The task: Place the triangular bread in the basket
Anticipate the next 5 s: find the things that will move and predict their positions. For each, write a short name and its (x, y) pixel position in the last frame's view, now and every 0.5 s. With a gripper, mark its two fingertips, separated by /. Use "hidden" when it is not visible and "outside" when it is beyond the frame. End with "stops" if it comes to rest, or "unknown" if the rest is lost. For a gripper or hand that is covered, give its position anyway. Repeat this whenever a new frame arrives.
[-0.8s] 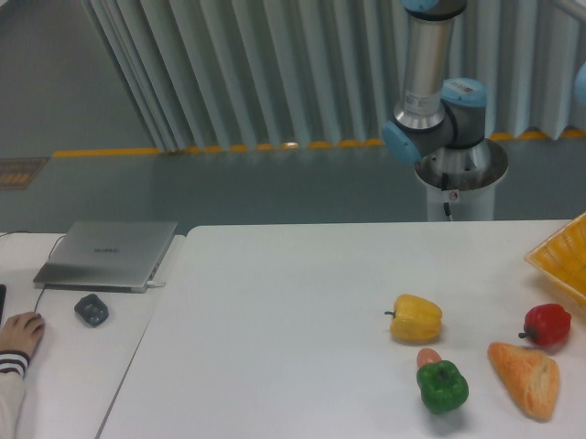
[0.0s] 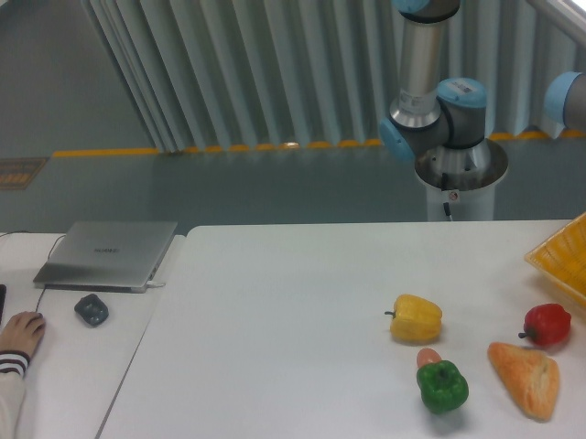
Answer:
triangular bread: (527, 378) (527, 378) (527, 378) (527, 378) (527, 378) (538, 367) (556, 348) (574, 329) hidden hidden hidden
gripper: outside outside outside/(543, 312) (556, 364)/(503, 341) (549, 373)/(499, 348) (536, 370)/(511, 358) (537, 355)/(529, 351) (565, 314)/(557, 310) outside outside outside

